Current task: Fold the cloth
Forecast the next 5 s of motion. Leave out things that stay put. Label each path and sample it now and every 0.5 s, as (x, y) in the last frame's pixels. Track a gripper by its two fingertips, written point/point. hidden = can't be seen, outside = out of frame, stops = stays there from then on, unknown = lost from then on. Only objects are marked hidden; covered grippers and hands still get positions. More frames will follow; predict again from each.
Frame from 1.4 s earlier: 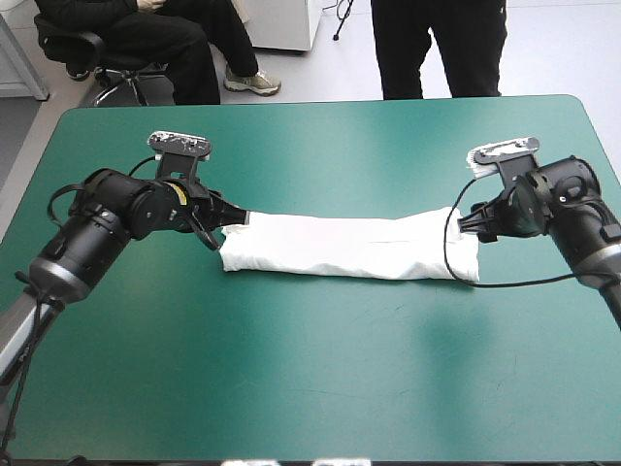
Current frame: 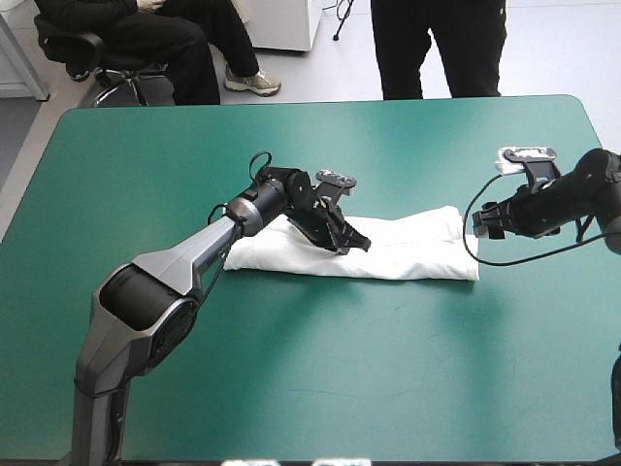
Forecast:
white cloth: (351, 246) (351, 246) (350, 244) (349, 231) (353, 224) (335, 228) (316, 232) (301, 238) (295, 244) stops
left gripper: (366, 250)/(370, 244) (367, 251)/(371, 245) (367, 252)/(370, 245) (366, 254)/(370, 247) (362, 254)/(365, 246) (291, 223)/(285, 208) (221, 192)/(205, 169) (180, 174)/(157, 146) stops
right gripper: (477, 232)/(482, 211) (453, 256)/(456, 231) (448, 251)/(449, 224) (444, 205)/(450, 191) (440, 190)/(448, 178) (385, 200)/(391, 189) (329, 210)/(334, 200) (270, 227)/(272, 218) (258, 228)/(260, 214) (322, 219)/(326, 199) (354, 237)/(355, 217)

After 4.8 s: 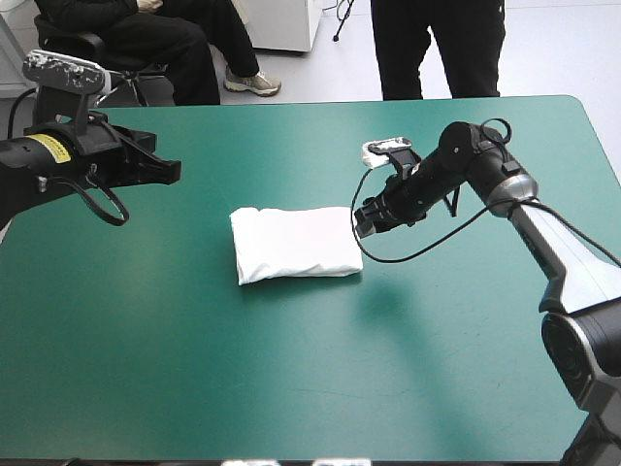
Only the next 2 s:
white cloth: (295, 244) (295, 244) (294, 244) (378, 252) (461, 258)
left gripper: (180, 172)/(156, 145) (179, 175)/(157, 147) (179, 179)/(159, 150) (176, 183)/(158, 153) (174, 185)/(156, 154)
right gripper: (358, 235)/(359, 214) (350, 239)/(349, 221) (341, 244)/(340, 228) (416, 254)/(412, 242) (493, 262)/(486, 253)

